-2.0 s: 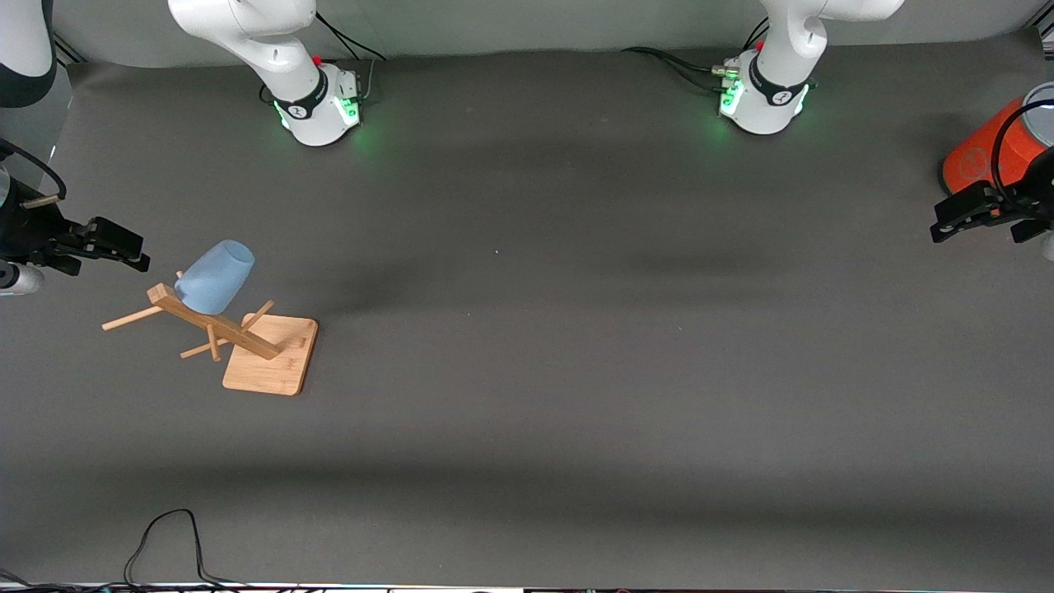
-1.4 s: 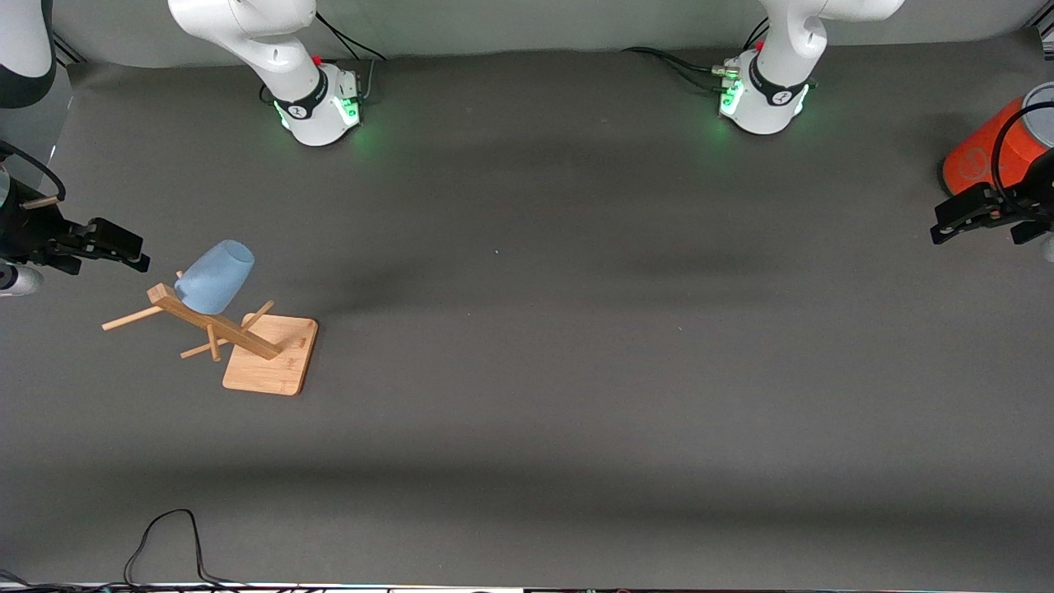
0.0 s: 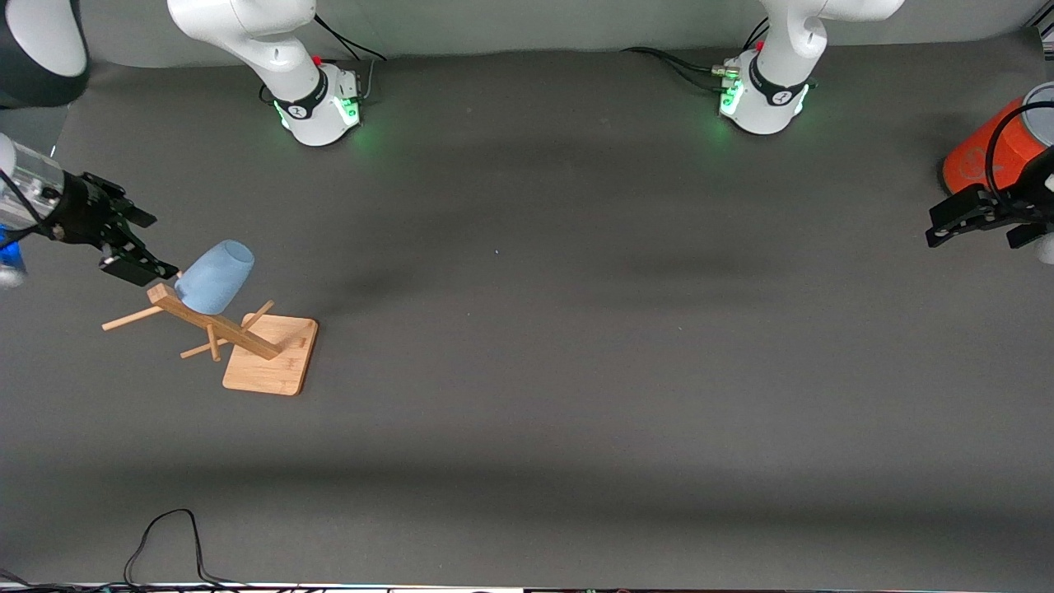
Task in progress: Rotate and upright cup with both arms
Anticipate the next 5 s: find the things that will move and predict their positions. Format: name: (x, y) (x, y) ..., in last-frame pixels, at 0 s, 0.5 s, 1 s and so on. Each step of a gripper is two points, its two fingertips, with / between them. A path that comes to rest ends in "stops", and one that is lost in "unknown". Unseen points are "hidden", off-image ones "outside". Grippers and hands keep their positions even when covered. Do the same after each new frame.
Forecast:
light blue cup: (216, 277) (216, 277) (216, 277) (233, 266) (251, 255) (287, 238) (396, 213) (497, 216) (546, 237) (559, 248) (572, 258)
robot's right gripper: (153, 225)/(173, 273) (192, 249)/(212, 293) (210, 258)/(228, 300) (214, 262)/(229, 297) (227, 252)/(244, 286) (283, 224)/(303, 259) (390, 197)/(406, 234) (506, 194)/(512, 231) (547, 230)/(544, 263) (566, 245)/(561, 276) (572, 247)/(569, 277)

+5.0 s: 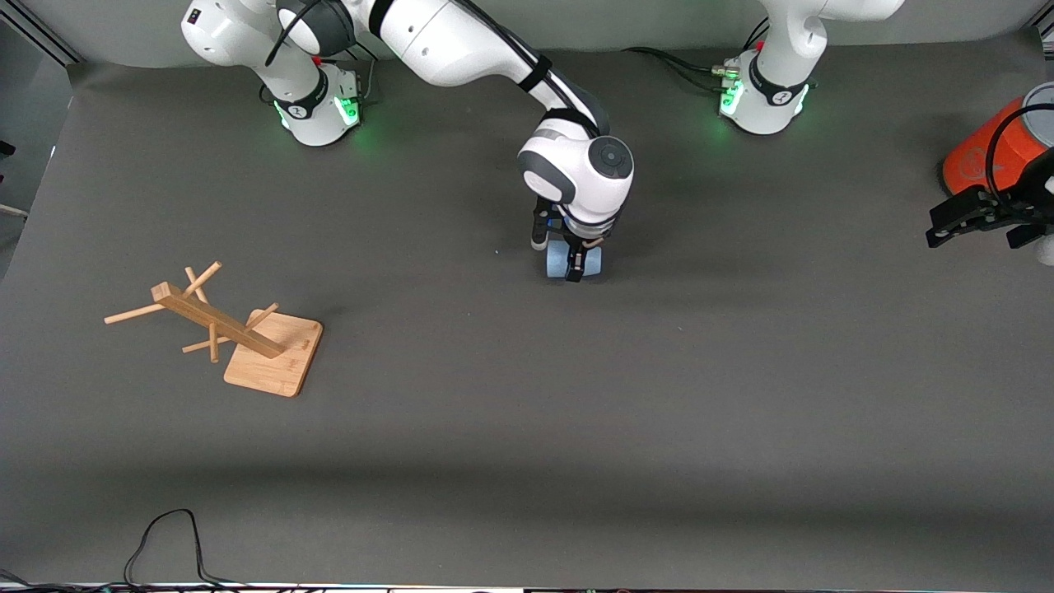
robot's left gripper: (933, 240)/(1008, 241) (929, 239)/(1003, 239) (925, 237)/(998, 233) (863, 253)/(928, 244) (689, 277)/(749, 267) (576, 274)/(624, 261) (539, 269)/(578, 255) (548, 274)/(578, 262) (562, 267)/(571, 263) (571, 271)/(573, 270) (591, 283)/(594, 283)
robot's right gripper: (572, 247)/(569, 277) (570, 244)/(566, 281) (571, 239)/(566, 278) (482, 207)/(482, 260) (303, 195)/(330, 247) (150, 214)/(198, 244) (82, 232)/(142, 241) (64, 252)/(128, 251) stops

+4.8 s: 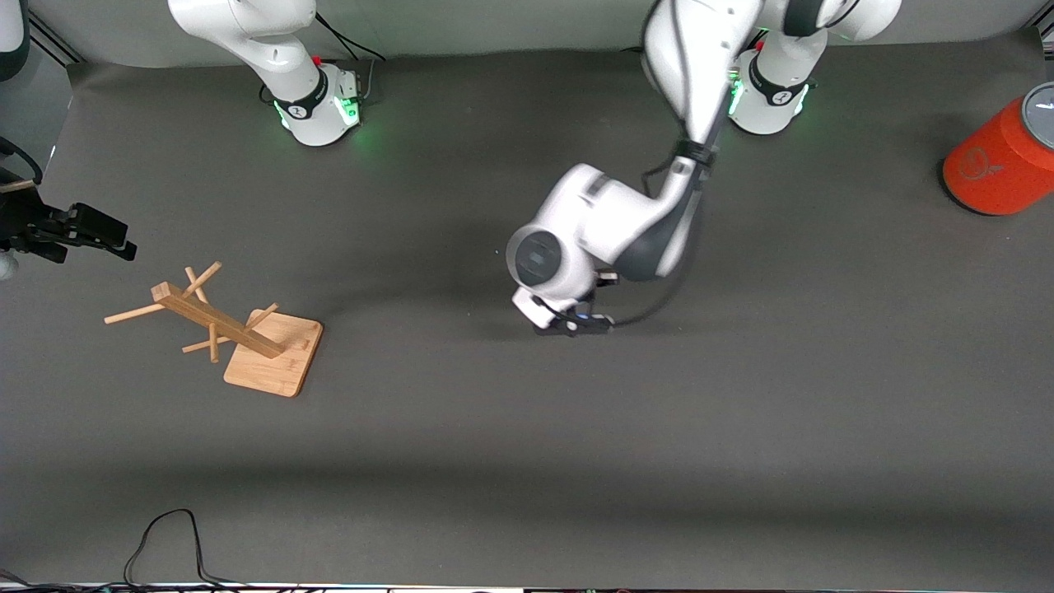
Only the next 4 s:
robot's left gripper: (587, 282)/(590, 282) (558, 282)/(560, 282) (549, 248)/(552, 248) (542, 254)/(561, 251) (546, 269)/(591, 261) (683, 323)/(738, 311) (834, 310)/(897, 299) (930, 273)/(997, 259) (930, 251)/(1000, 241)

